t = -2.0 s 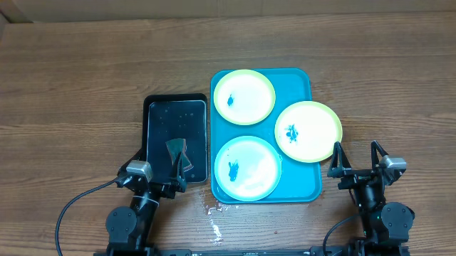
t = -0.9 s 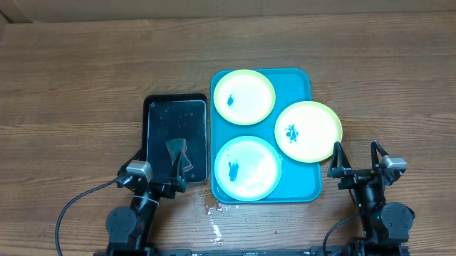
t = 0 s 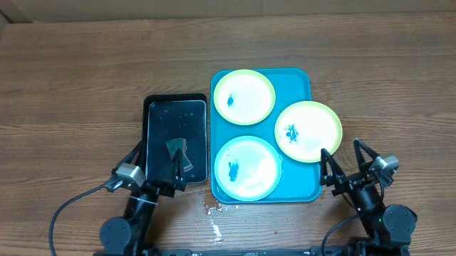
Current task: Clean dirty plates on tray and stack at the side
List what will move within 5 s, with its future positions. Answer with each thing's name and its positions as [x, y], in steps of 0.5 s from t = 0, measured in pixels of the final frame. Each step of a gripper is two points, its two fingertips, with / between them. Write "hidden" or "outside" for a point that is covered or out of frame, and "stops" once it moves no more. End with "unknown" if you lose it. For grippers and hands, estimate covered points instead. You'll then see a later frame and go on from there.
light blue plate: [248, 169] [248, 169] [248, 169] [248, 169] [252, 166] [254, 161] stops
green sponge: [180, 155] [180, 155] [180, 155] [180, 155] [180, 155] [180, 156] [181, 157] [182, 159] [194, 155] [212, 148] [229, 141]
robot's left gripper: [144, 142]/[178, 149] [144, 123]/[182, 126] [157, 137]/[192, 132] [141, 140]/[179, 135] [146, 143]/[181, 137] [161, 155]/[181, 150] [181, 155]/[183, 154] [176, 152]/[185, 150] [180, 154]/[180, 154] [173, 133]/[173, 133] [211, 127]/[211, 127]
robot's right gripper: [322, 150]/[353, 141] [329, 143]/[363, 139] [293, 148]/[319, 151] [272, 172]/[292, 171] [287, 166]/[287, 166] stops

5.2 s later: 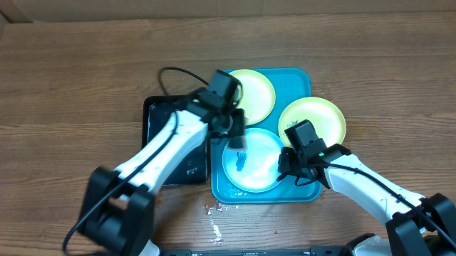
green sponge: [237, 139] [242, 151] [244, 154] [238, 156] [232, 157] [232, 155] [234, 153] [236, 151] [248, 144] [243, 147] [233, 156]
robot's left gripper: [237, 129]/[238, 129] [235, 143]/[235, 142] [245, 146]/[245, 146] [246, 164]/[247, 164] [223, 151]/[224, 151] [251, 137]/[252, 137] [242, 150]/[242, 150] [228, 144]/[228, 144] [254, 134]/[254, 134] [246, 140]/[246, 140] [224, 150]/[224, 150]

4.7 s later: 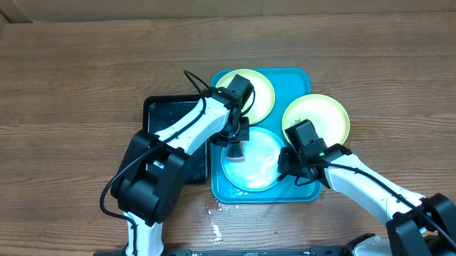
light blue plate: [253, 159] [253, 161] [256, 161] [258, 160] [256, 161] [254, 161] [239, 152] [213, 137] [188, 122] [174, 119] [176, 117]
green sponge: [236, 150] [232, 160] [244, 165] [250, 167] [220, 158] [189, 149] [177, 148] [178, 152] [179, 156] [179, 156] hidden
robot's left gripper: [233, 141]/[233, 141] [223, 155]/[224, 155] [256, 150]/[256, 150] [260, 166]/[260, 166] [226, 153]/[226, 153] [171, 128]/[172, 128] [172, 149]/[177, 147] [129, 136]/[166, 122] [113, 149]/[152, 132] [114, 158]/[153, 141] [115, 158]/[154, 141]
robot's right gripper: [287, 164]/[287, 164] [286, 165]/[286, 165] [291, 165]/[291, 165] [290, 164]/[290, 164] [287, 166]/[287, 166] [287, 165]/[287, 165] [287, 164]/[287, 164] [282, 138]/[283, 138] [227, 113]/[228, 113] [214, 113]/[214, 113] [213, 112]/[213, 112]

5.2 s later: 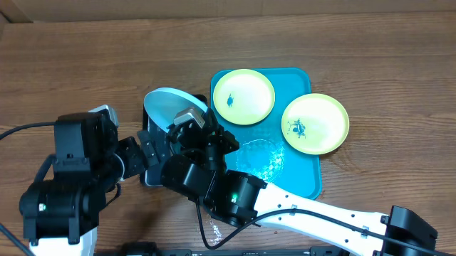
light blue plate: [177, 116] [177, 115] [177, 114] [177, 111] [187, 107] [252, 90] [370, 101] [399, 127] [382, 138] stops
robot's left gripper: [114, 158]/[153, 142] [104, 164]/[145, 147] stops
robot's right gripper: [213, 112]/[213, 112] [213, 112]/[213, 112] [213, 111]/[213, 111] [212, 110]/[212, 110] [225, 106]/[225, 106] [287, 99]/[287, 99] [421, 132]/[421, 132] [402, 167]/[402, 168] [361, 138]/[379, 156] [347, 126]/[358, 134] [338, 141]/[338, 141]

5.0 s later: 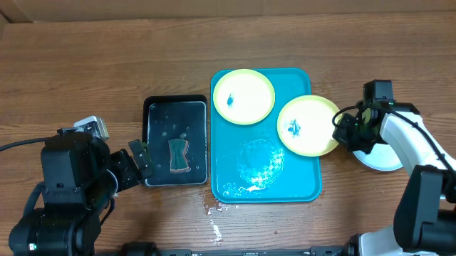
yellow plate: [310, 126] [279, 146] [271, 155] [266, 160] [266, 160] [266, 160] [266, 160] [266, 160] [266, 160] [266, 159] [266, 153]
green sponge: [179, 156] [179, 156] [179, 156] [179, 156] [179, 157] [180, 158] [179, 159] [176, 154] [184, 145] [237, 140] [262, 158]
robot's left gripper: [104, 164]/[145, 147] [103, 163]/[145, 146] [123, 154]/[163, 142] [159, 155]/[177, 151] [179, 157]/[179, 156] [169, 159]/[188, 157] [179, 162]/[179, 162] [172, 142]/[173, 142] [182, 136]/[182, 136] [244, 131]/[244, 131] [267, 157]/[267, 157]
robot's right gripper: [338, 142]/[339, 142] [310, 157]/[310, 157] [294, 163]/[302, 167] [299, 150]/[309, 153] [300, 153]/[311, 157] [300, 155]/[312, 158] [306, 153]/[319, 158] [315, 153]/[331, 160] [300, 154]/[315, 159] [297, 159]/[301, 160] [297, 160]/[297, 160]

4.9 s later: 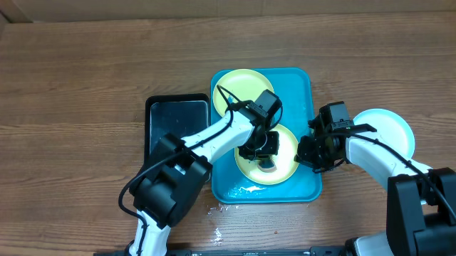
green sponge: [266, 161] [246, 149] [269, 150] [249, 160] [252, 142] [269, 154] [257, 155] [249, 144] [264, 145] [283, 164] [247, 159]
robot's left gripper: [269, 157]/[269, 157] [245, 145]/[245, 145] [276, 150]/[276, 150] [250, 157]/[250, 157] [255, 136]/[256, 136] [287, 155]/[288, 155] [250, 152]/[250, 152] [242, 142]/[242, 142] [274, 141]/[274, 141] [286, 165]/[286, 165] [247, 155]/[247, 155]

